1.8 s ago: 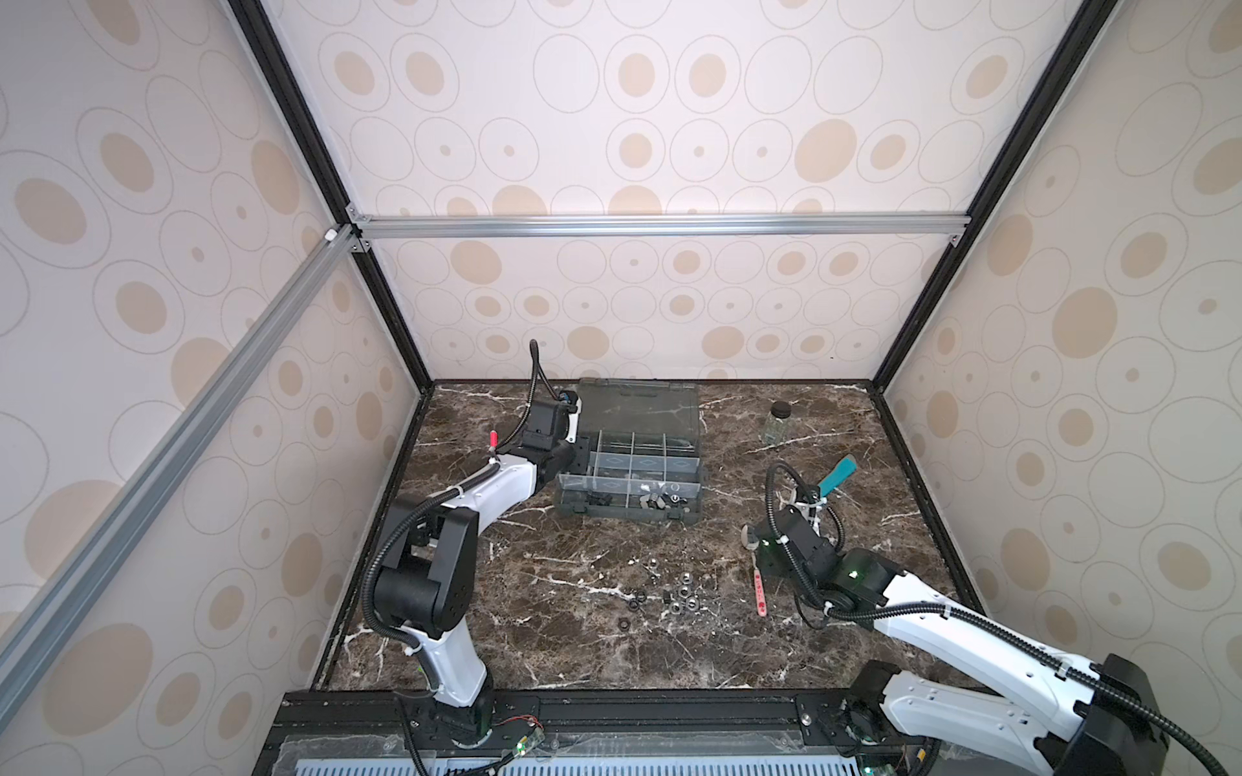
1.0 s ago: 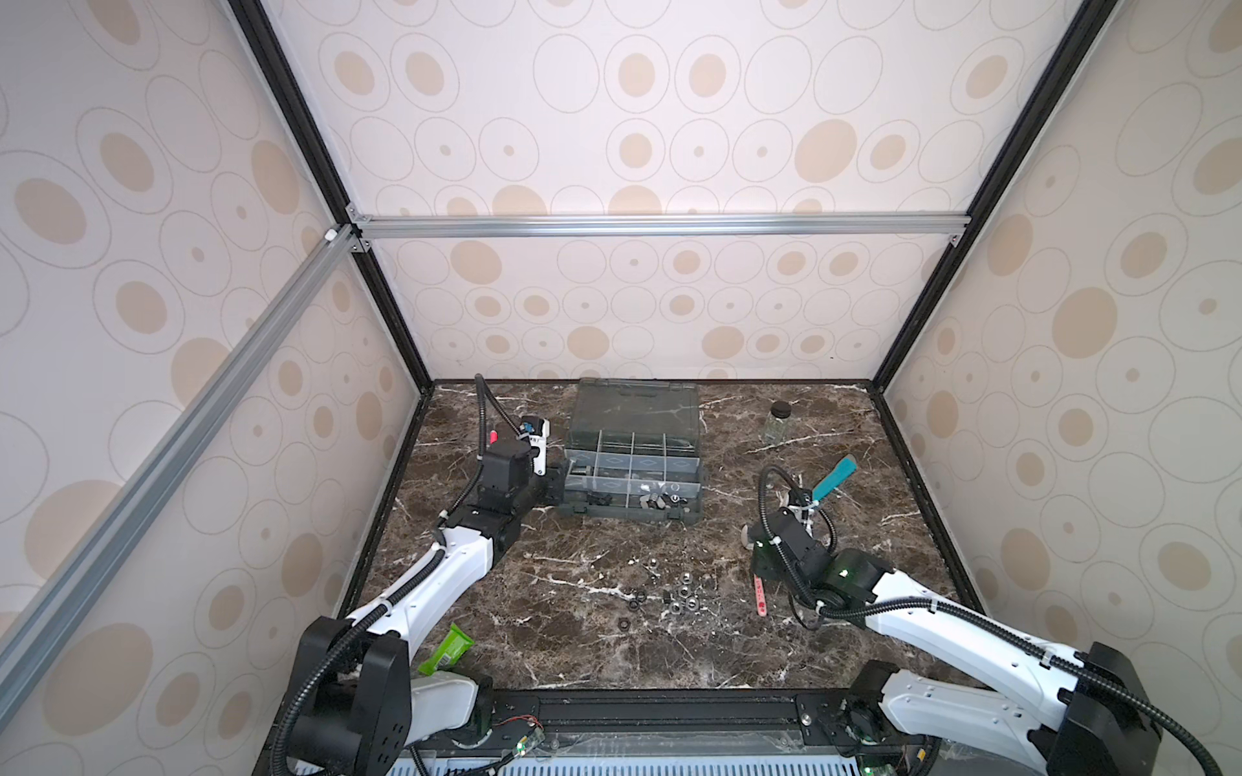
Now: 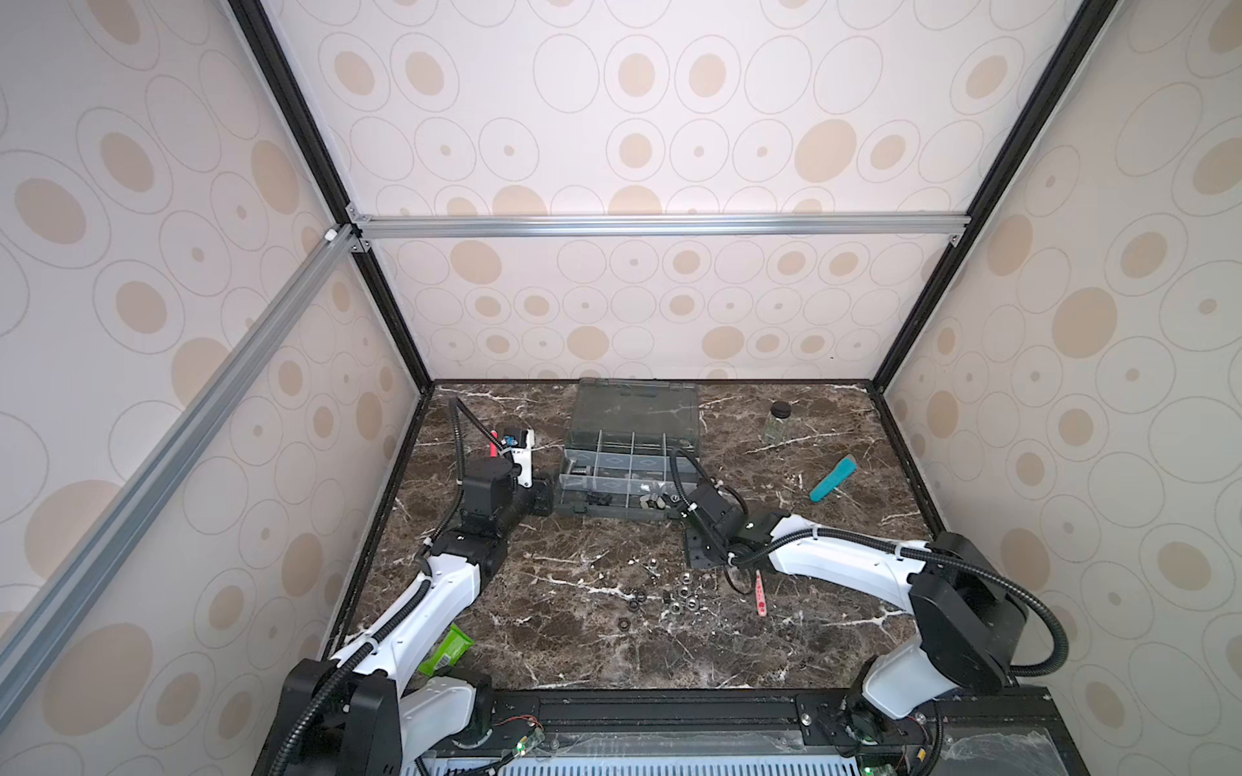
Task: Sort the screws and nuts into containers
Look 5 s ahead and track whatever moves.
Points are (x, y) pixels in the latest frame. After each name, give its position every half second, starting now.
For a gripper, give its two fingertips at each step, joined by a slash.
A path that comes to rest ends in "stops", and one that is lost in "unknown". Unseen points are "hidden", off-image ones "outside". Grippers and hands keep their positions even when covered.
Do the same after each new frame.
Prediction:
left gripper: (549, 489)/(553, 502) (549, 490)/(553, 504) (549, 491)/(553, 504) (549, 492)/(553, 505) (548, 495)/(552, 509) (545, 512)/(549, 526) (545, 532)/(549, 545) (569, 537)/(572, 551) (603, 541)/(603, 555) (639, 549)/(633, 565) (675, 561)/(664, 578)
right gripper: (689, 557)/(699, 565) (657, 563)/(667, 572) (639, 569)/(648, 578) (638, 560)/(644, 566) (629, 506)/(636, 511) (613, 464)/(621, 466) (605, 468)/(615, 471) (633, 471)/(644, 475) (697, 520)/(708, 528) (732, 543)/(741, 553) (749, 543)/(759, 553)

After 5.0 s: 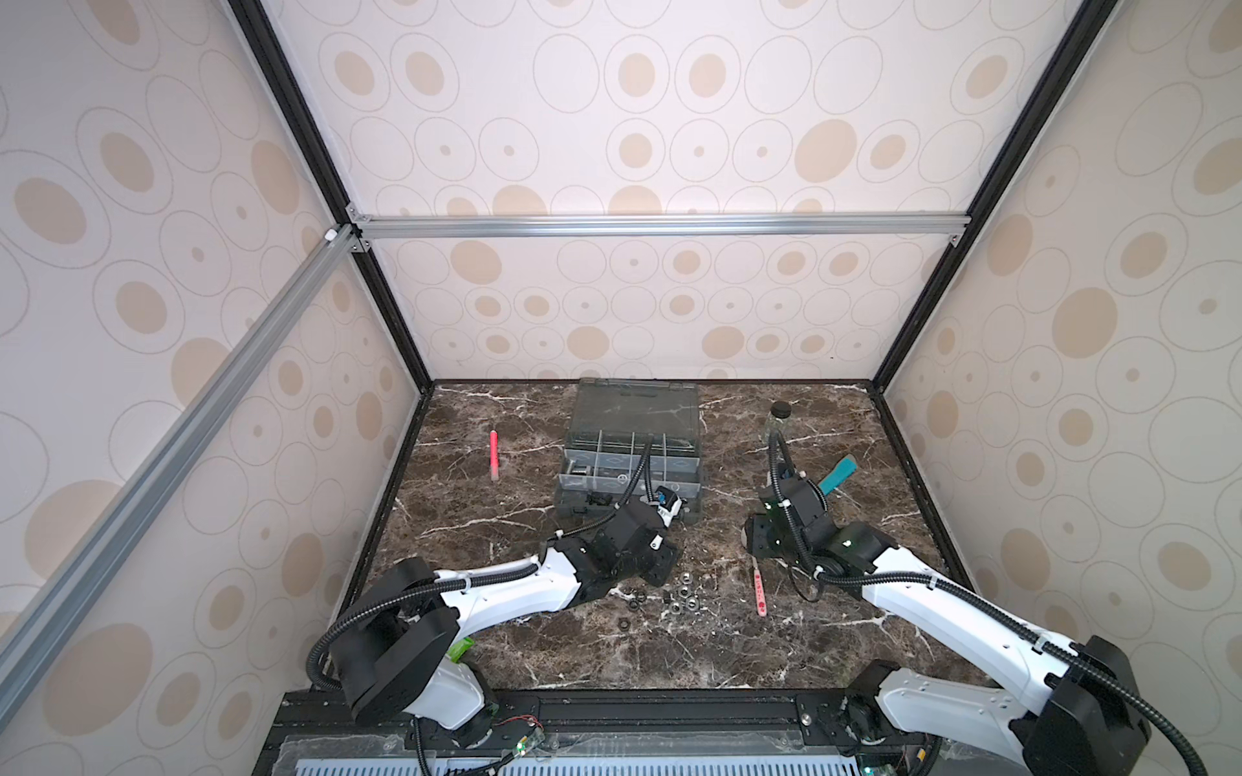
left gripper: (675, 561)/(664, 578) (690, 570)/(677, 588) (694, 577)/(679, 593) (695, 583)/(679, 597) (693, 585)/(678, 599) (691, 587)/(676, 599) (688, 588)/(673, 599) (685, 588)/(671, 599) (681, 591)/(671, 598) (679, 590)/(671, 596) (677, 567)/(669, 573)
right gripper: (749, 543)/(759, 553) (752, 548)/(762, 558) (756, 552)/(766, 562) (758, 556)/(768, 566) (760, 561)/(770, 570) (764, 564)/(774, 574) (769, 567)/(778, 576) stops

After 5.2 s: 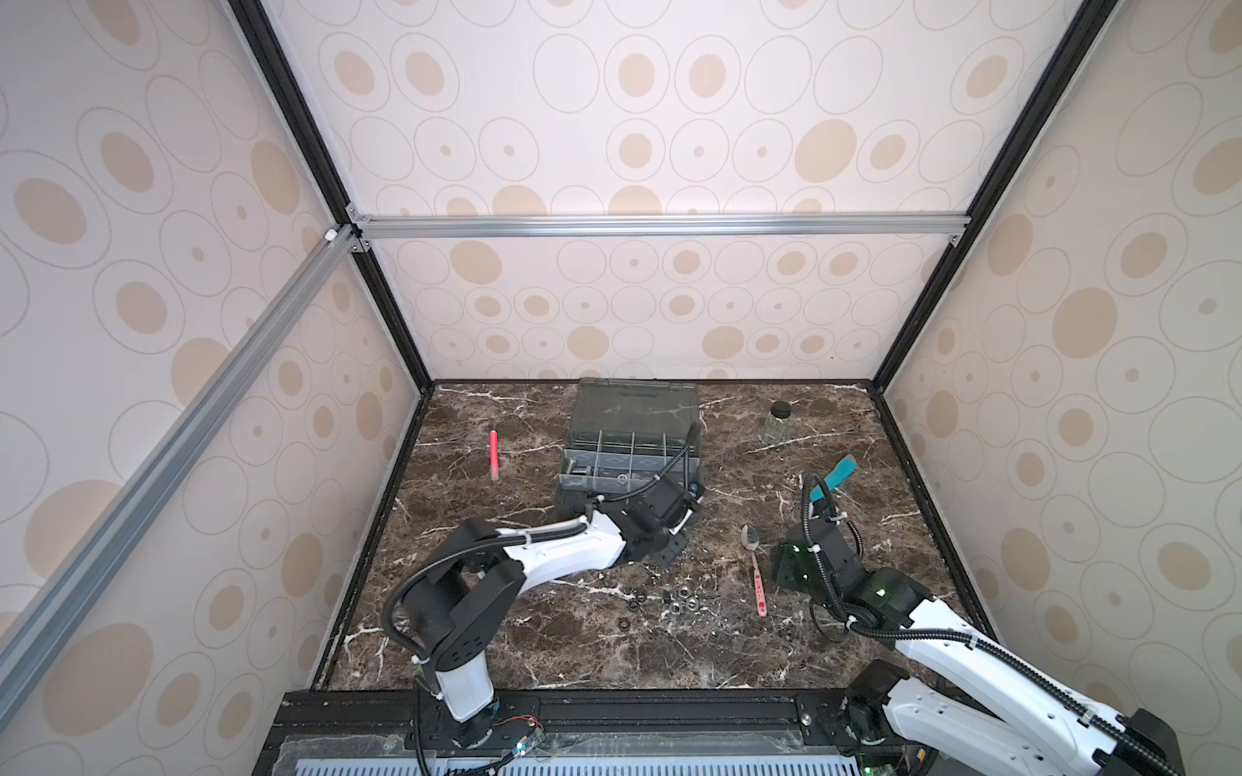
left gripper: (675, 555)/(668, 561) (623, 489)/(615, 492) (613, 474)/(604, 476) (609, 477)/(603, 487) (604, 482)/(602, 501) (602, 485)/(598, 507) stops
right gripper: (774, 572)/(784, 582) (774, 572)/(784, 582) (774, 572)/(784, 582) (767, 575)/(776, 585) (757, 578)/(767, 589) (726, 583)/(736, 595) (691, 596)/(702, 607) (686, 598)/(697, 610) stops

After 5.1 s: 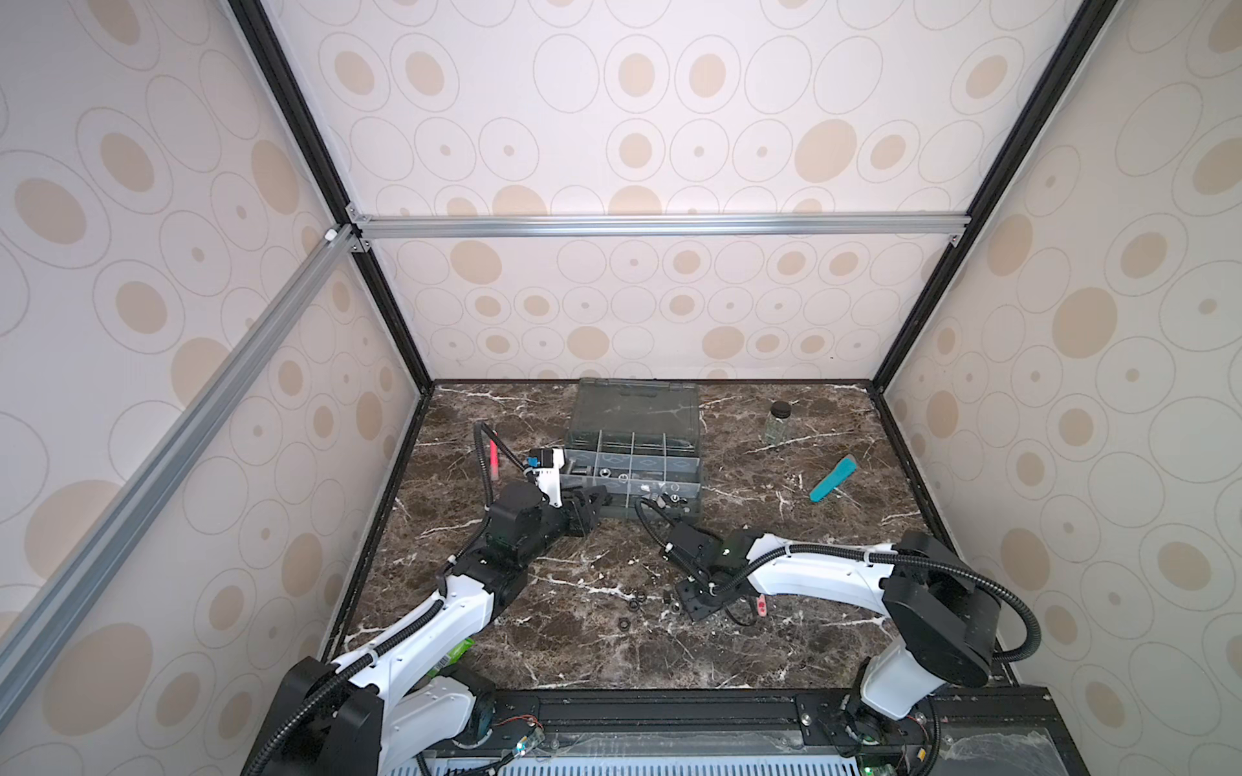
left gripper: (603, 493)/(596, 514) (603, 493)/(596, 514) (603, 493)/(596, 516) (596, 499)/(588, 524) (588, 507)/(580, 534) (586, 509)/(578, 536) (586, 510)/(578, 537) (587, 511)/(579, 539) (598, 511)/(590, 538) (638, 529)/(627, 553) (680, 563)/(666, 582)
right gripper: (681, 605)/(691, 615) (683, 607)/(689, 613) (675, 586)/(681, 592) (637, 487)/(644, 491) (613, 471)/(621, 473) (613, 471)/(622, 473) (616, 473)/(627, 476) (625, 471)/(637, 476) (671, 492)/(683, 499) (722, 527)/(732, 536) (749, 544)/(759, 554)

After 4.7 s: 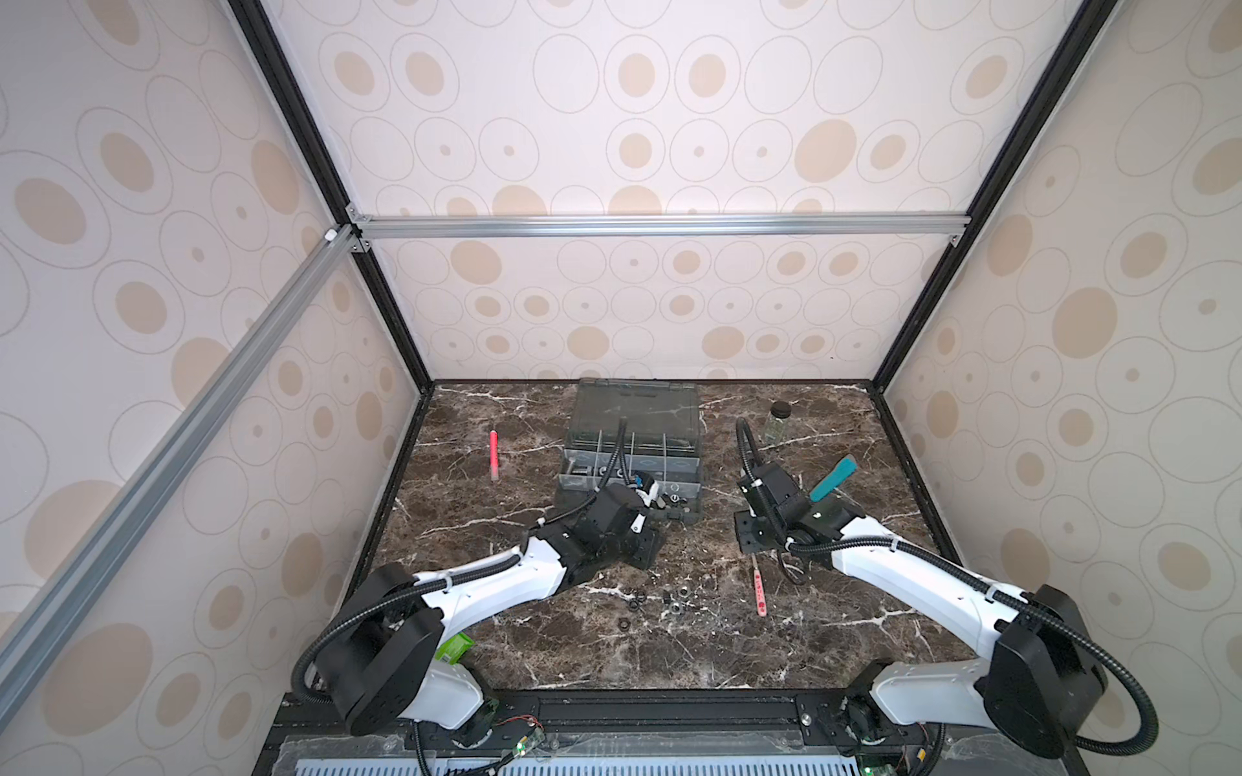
left gripper: (660, 541)/(648, 563) (689, 573)/(673, 589) (696, 584)/(681, 597) (695, 592)/(681, 602) (691, 596)/(683, 601) (650, 504)/(642, 508) (621, 468)/(614, 470) (624, 469)/(616, 471) (625, 467)/(615, 471) (623, 455)/(613, 468) (611, 452)/(601, 476)
right gripper: (737, 541)/(747, 551) (756, 546)/(765, 556) (768, 552)/(777, 561) (773, 554)/(783, 564) (774, 557)/(784, 566) (780, 559)/(790, 568) (790, 567)/(800, 577) stops

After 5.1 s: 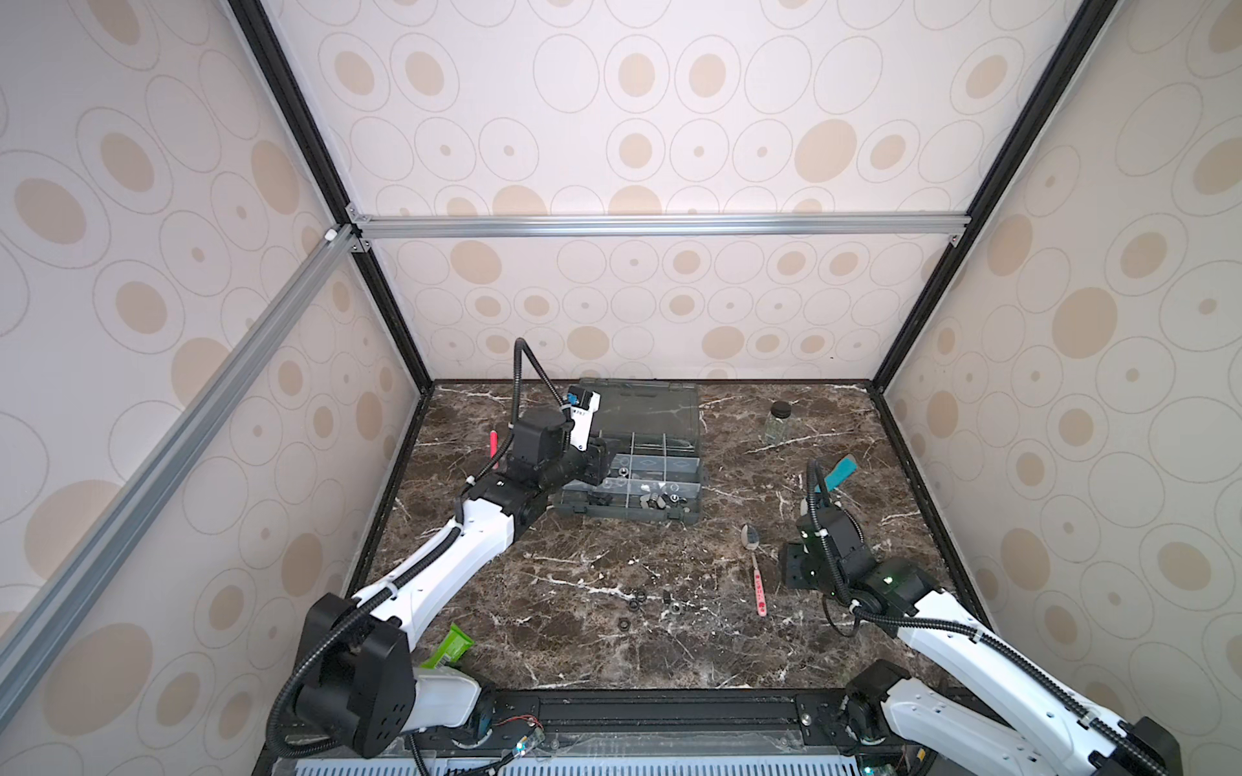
left gripper: (609, 452)/(600, 477) (603, 456)/(592, 491) (599, 460)/(586, 497) (598, 462)/(586, 498) (598, 462)/(586, 499) (598, 464)/(585, 501) (598, 464)/(584, 502) (595, 467)/(583, 504) (588, 472)/(578, 510) (579, 482)/(572, 520) (565, 498)/(565, 532)
right gripper: (782, 572)/(792, 584) (753, 574)/(763, 588) (702, 599)/(719, 614) (673, 607)/(693, 619) (668, 607)/(687, 619) (664, 605)/(679, 616) (664, 603)/(675, 612) (667, 602)/(675, 608) (666, 572)/(673, 578) (649, 509)/(657, 514) (624, 486)/(631, 492)

